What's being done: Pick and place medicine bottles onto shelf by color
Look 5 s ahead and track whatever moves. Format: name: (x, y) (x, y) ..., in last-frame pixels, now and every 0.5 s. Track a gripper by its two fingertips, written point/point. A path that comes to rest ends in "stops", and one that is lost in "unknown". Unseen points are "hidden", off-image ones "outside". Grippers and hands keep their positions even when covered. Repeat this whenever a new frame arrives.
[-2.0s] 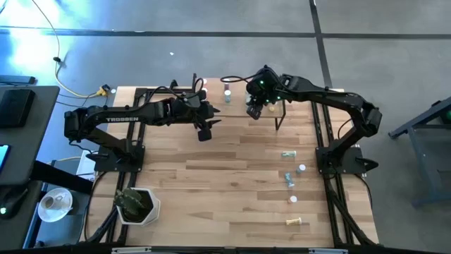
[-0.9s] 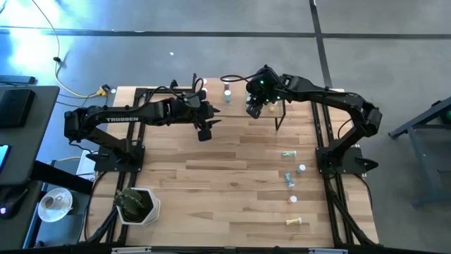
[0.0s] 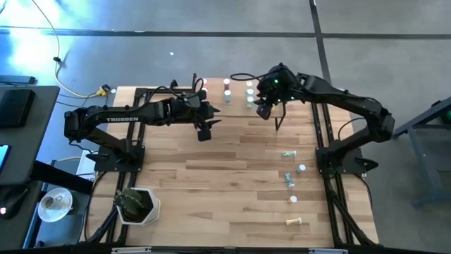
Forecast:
robot's left gripper: (220, 112)/(221, 120) (220, 112)/(221, 119) (223, 123)/(225, 132) (227, 152)/(226, 162) (229, 162)/(228, 173) (238, 165)/(237, 175) (242, 154)/(241, 164) stops
robot's right gripper: (254, 103)/(257, 97) (260, 126)/(262, 120) (267, 146)/(269, 141) (268, 156)/(270, 150) (272, 161)/(275, 156) (277, 165)/(281, 160) (286, 175)/(290, 172) (298, 179)/(303, 176) (298, 179)/(304, 177) (300, 181)/(306, 179) (299, 178)/(307, 175)

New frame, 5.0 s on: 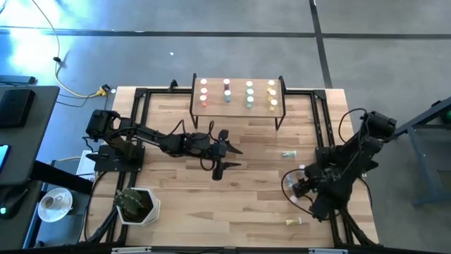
blue medicine bottle with white cap: (301, 169) (301, 169) (301, 169) (301, 168) (298, 169) (291, 171) (283, 174) (269, 170) (255, 165) (247, 158) (244, 157)
robot's right gripper: (299, 178)/(307, 175) (299, 176)/(306, 172) (296, 172)/(303, 167) (297, 170)/(302, 167) (296, 171)/(299, 169) (288, 173)/(290, 171) (278, 176)/(281, 173) (267, 172)/(268, 168) (252, 170)/(253, 166) (243, 162)/(244, 158) (240, 163)/(240, 159)

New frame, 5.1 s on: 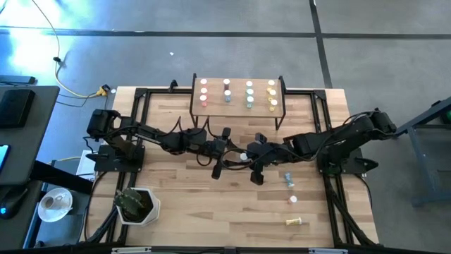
blue medicine bottle with white cap: (244, 157) (244, 157) (244, 157) (243, 157) (243, 155) (237, 147) (226, 136) (218, 127) (217, 122) stops
robot's left gripper: (246, 152)/(244, 163) (245, 154)/(244, 161) (245, 154)/(244, 160) (245, 154)/(244, 160) (244, 151)/(243, 156) (238, 144)/(237, 149) (224, 132)/(225, 137) (218, 123)/(220, 127) (218, 119)/(220, 123) stops
robot's right gripper: (240, 163)/(240, 159) (240, 163)/(240, 159) (240, 163)/(240, 158) (240, 164)/(241, 157) (241, 164)/(243, 155) (243, 155)/(245, 146) (240, 144)/(242, 135) (229, 126)/(231, 116) (221, 118)/(222, 109) (214, 117)/(215, 109) (215, 120)/(216, 111)

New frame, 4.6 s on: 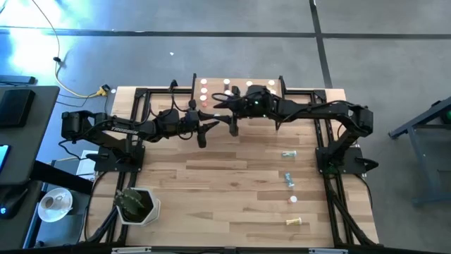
blue medicine bottle with white cap: (217, 119) (217, 119) (217, 118) (217, 118) (217, 118) (217, 118) (218, 116) (228, 102) (237, 89) (236, 94) (230, 104)
robot's left gripper: (218, 117)/(219, 121) (218, 115)/(219, 120) (218, 116)/(219, 120) (218, 116)/(219, 121) (218, 116)/(219, 121) (217, 115)/(220, 123) (216, 112)/(219, 121) (215, 110)/(218, 119) stops
robot's right gripper: (213, 117)/(214, 108) (215, 120)/(216, 111) (215, 120)/(216, 111) (216, 120)/(216, 114) (216, 120)/(216, 114) (216, 120)/(217, 115) (217, 119)/(217, 114) (225, 105)/(227, 100) (238, 82)/(240, 77) (234, 98)/(235, 93) (227, 105)/(229, 100)

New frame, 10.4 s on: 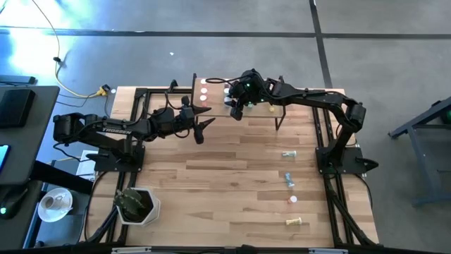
robot's left gripper: (212, 109)/(215, 118) (212, 109)/(215, 118) (212, 109)/(215, 118) (211, 111)/(215, 120) (213, 118)/(216, 127) (214, 120)/(216, 129) (216, 137)/(217, 147) (216, 145)/(216, 155) stops
robot's right gripper: (225, 103)/(227, 98) (224, 104)/(227, 97) (224, 101)/(227, 93) (235, 108)/(237, 101) (245, 138)/(246, 131) (257, 154)/(260, 147) (271, 169)/(275, 163) (286, 179)/(290, 172) (301, 191)/(303, 184) (306, 202)/(308, 194) (303, 209)/(305, 201)

